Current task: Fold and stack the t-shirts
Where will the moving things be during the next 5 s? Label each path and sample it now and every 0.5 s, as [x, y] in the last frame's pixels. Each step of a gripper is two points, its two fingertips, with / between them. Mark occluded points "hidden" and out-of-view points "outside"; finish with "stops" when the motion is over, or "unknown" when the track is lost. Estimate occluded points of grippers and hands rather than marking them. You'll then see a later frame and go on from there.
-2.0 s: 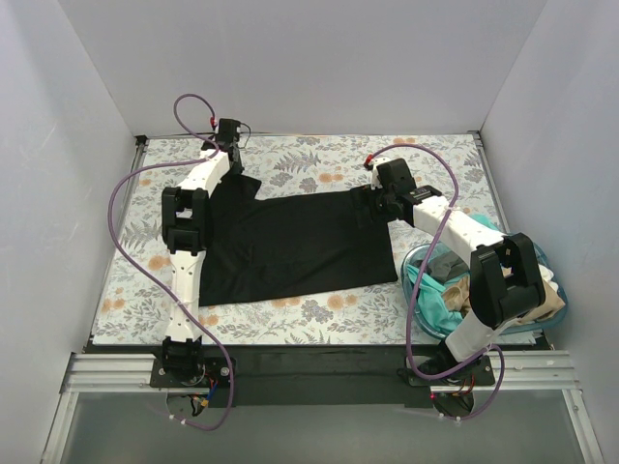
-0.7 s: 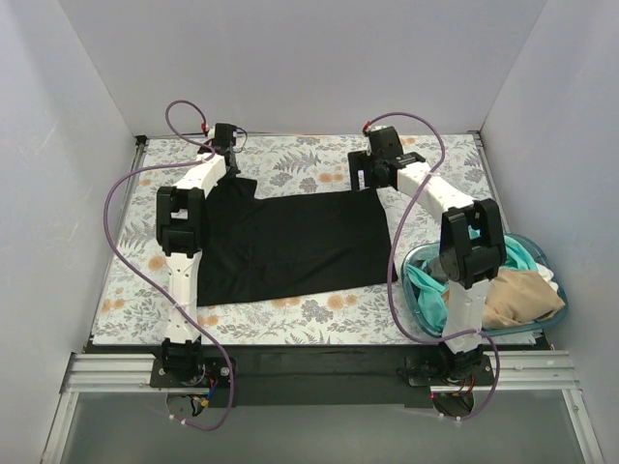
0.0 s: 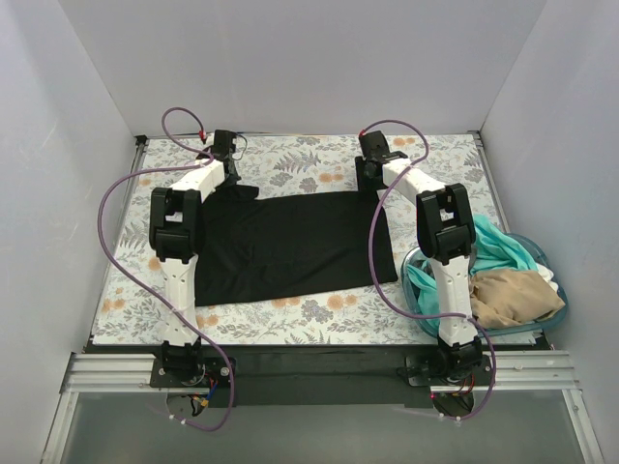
black t-shirt: [287, 244] [286, 245] [286, 246] [286, 249] [288, 255] [289, 257] [290, 259] [291, 259] [288, 259] [277, 257] [273, 251]
robot's left gripper: [225, 185]/[227, 185] [222, 187]/[224, 186] [218, 196]/[220, 195] [215, 208]/[217, 207] [213, 228]/[214, 227] [211, 247]/[213, 246] [216, 278]/[218, 275] [214, 289]/[232, 262] [221, 281]/[242, 255] [207, 273]/[222, 244] [201, 257]/[216, 229]
robot's right gripper: [365, 190]/[377, 188] [369, 191]/[369, 191] [370, 195]/[370, 195] [372, 197]/[372, 197] [374, 198]/[374, 198] [375, 200]/[375, 200] [378, 208]/[378, 208] [372, 214]/[402, 211] [342, 220]/[366, 215] [351, 242]/[375, 238] [346, 250]/[369, 245]

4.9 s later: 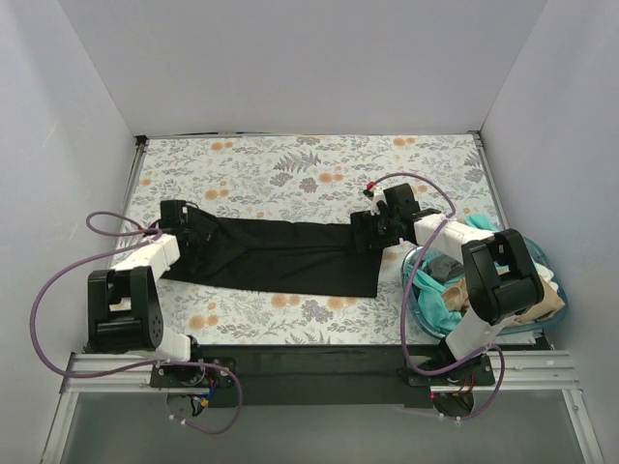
black t-shirt: [271, 254] [288, 233] [306, 227] [307, 227] [307, 227] [307, 227] [306, 228] [304, 229] stops
robot's left gripper: [201, 261]/[215, 233] [222, 210]/[239, 186] [279, 168]/[297, 148] [281, 163]/[300, 144] [265, 188]/[290, 170] [261, 271]/[286, 252] [268, 290]/[293, 270] [269, 297]/[295, 278] [271, 298]/[296, 278] [263, 303]/[290, 283] [262, 314]/[277, 302]
robot's right gripper: [348, 249]/[371, 245] [321, 274]/[342, 264] [286, 309]/[302, 291] [288, 286]/[308, 266] [323, 289]/[338, 278] [330, 294]/[333, 291] [328, 295]/[328, 295] [317, 293]/[317, 293] [310, 306]/[310, 306] [304, 295]/[321, 280] [337, 312]/[352, 305]

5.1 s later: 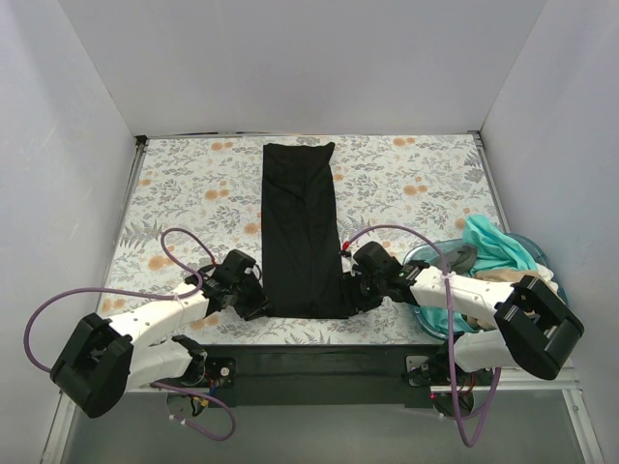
black t-shirt: [303, 233] [303, 233] [301, 226] [299, 213] [298, 201] [298, 198] [299, 197] [299, 197] [299, 198] [300, 205] [303, 230]
robot's left gripper: [267, 313]/[274, 307] [270, 310]/[272, 309] [274, 289]/[276, 288] [279, 241]/[281, 240] [273, 213]/[274, 212] [270, 203]/[271, 202] [255, 207]/[280, 192] [251, 242]/[274, 226] [258, 248]/[269, 239] [263, 245]/[265, 244] [268, 286]/[269, 285]
robot's right gripper: [340, 313]/[352, 309] [343, 317]/[343, 317] [331, 293]/[331, 293] [327, 248]/[327, 248] [328, 215]/[328, 215] [328, 198]/[328, 198] [318, 191]/[340, 186] [328, 238]/[349, 234] [329, 245]/[343, 244] [334, 249]/[335, 249] [346, 291]/[346, 291]

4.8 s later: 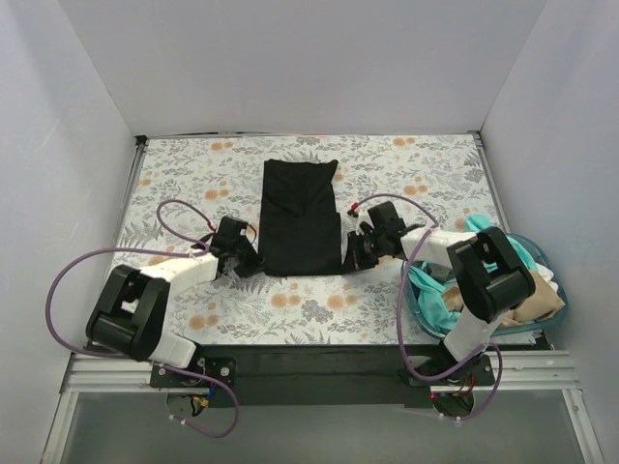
black t-shirt: [302, 219] [306, 252] [295, 248] [293, 247] [292, 247] [292, 247] [288, 253] [286, 256] [283, 249] [278, 244] [278, 244]
robot's left gripper: [265, 268]/[266, 267] [268, 296]/[270, 295] [262, 266]/[264, 264] [262, 255]/[263, 254] [260, 259]/[262, 257] [259, 261]/[261, 259] [248, 279]/[250, 277] [243, 266]/[244, 264] [244, 240]/[246, 238] [240, 217]/[242, 216] [249, 214]/[251, 212]
robot's right gripper: [341, 271]/[341, 271] [348, 305]/[348, 305] [346, 263]/[347, 263] [322, 285]/[324, 281] [311, 312]/[320, 296] [310, 308]/[314, 301] [316, 312]/[317, 310] [325, 274]/[326, 272] [328, 248]/[330, 247] [328, 227]/[330, 225] [303, 236]/[309, 230]

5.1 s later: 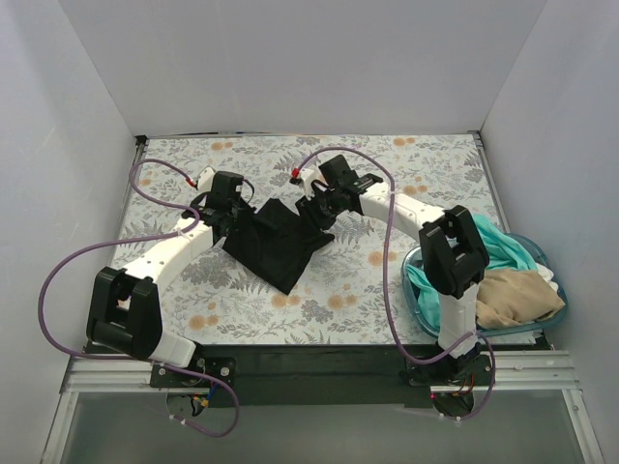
black t-shirt: [278, 244] [278, 244] [278, 240] [277, 230] [278, 228] [279, 228] [278, 228] [280, 226] [287, 222] [293, 221] [294, 221]
robot's left gripper: [249, 213]/[250, 212] [249, 213]/[251, 211] [248, 208]/[250, 206] [254, 189]/[256, 187] [268, 195]/[269, 194] [267, 193]/[269, 192] [267, 193]/[268, 192] [260, 185]/[262, 183] [268, 183]/[270, 182] [283, 184]/[285, 183] [268, 181]/[291, 167]
robot's right gripper: [301, 237]/[307, 230] [300, 245]/[302, 242] [300, 236]/[301, 235] [319, 230]/[319, 230] [317, 234]/[323, 232] [301, 232]/[310, 227] [301, 234]/[301, 234] [307, 220]/[307, 220] [323, 222]/[323, 222] [336, 225]/[336, 225] [322, 208]/[347, 203]

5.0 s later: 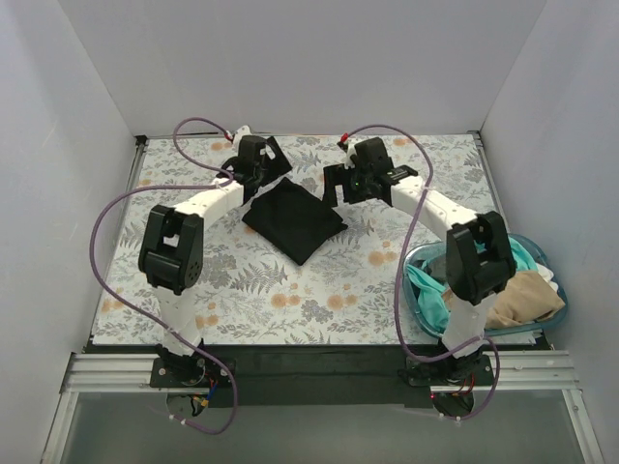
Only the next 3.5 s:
black t-shirt: [294, 221] [294, 221] [294, 221] [293, 216] [340, 197] [385, 178] [417, 163] [425, 159]
robot's left gripper: [264, 177]/[288, 163] [233, 194]/[259, 175] [228, 230]/[251, 207] [227, 231]/[250, 208] [225, 232]/[248, 210] [218, 238]/[243, 215] [218, 233]/[243, 210] [219, 231]/[244, 209]
robot's right gripper: [323, 203]/[348, 197] [332, 204]/[359, 201] [310, 246]/[333, 247] [313, 233]/[313, 233] [361, 193]/[361, 193] [416, 172]/[416, 172] [456, 164]/[456, 164] [453, 154]/[478, 143]

